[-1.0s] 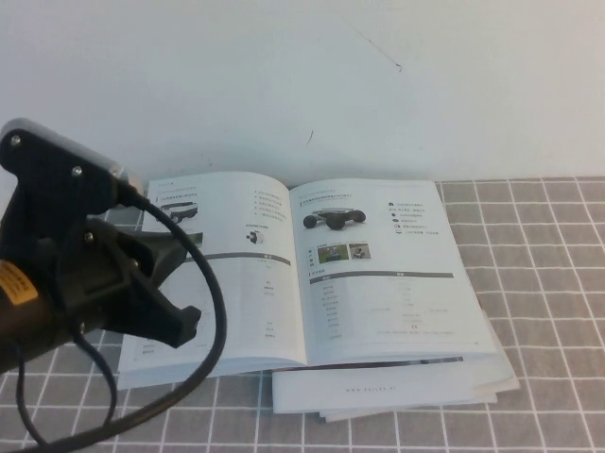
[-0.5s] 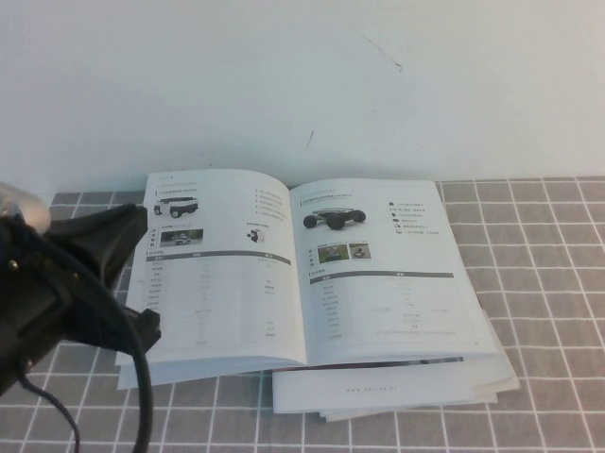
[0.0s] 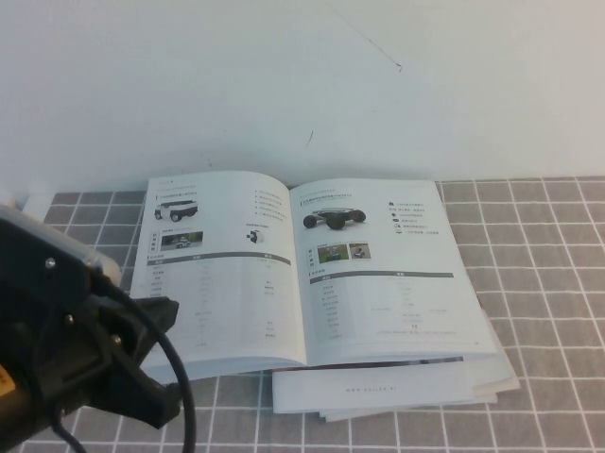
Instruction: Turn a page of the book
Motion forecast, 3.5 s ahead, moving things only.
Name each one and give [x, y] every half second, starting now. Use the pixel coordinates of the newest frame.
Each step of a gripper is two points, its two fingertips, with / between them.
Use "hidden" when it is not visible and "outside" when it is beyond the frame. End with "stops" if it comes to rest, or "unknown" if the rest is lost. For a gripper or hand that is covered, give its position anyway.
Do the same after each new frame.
robot's left gripper: [168, 303]/[168, 303] [90, 326]/[90, 326] outside outside stops

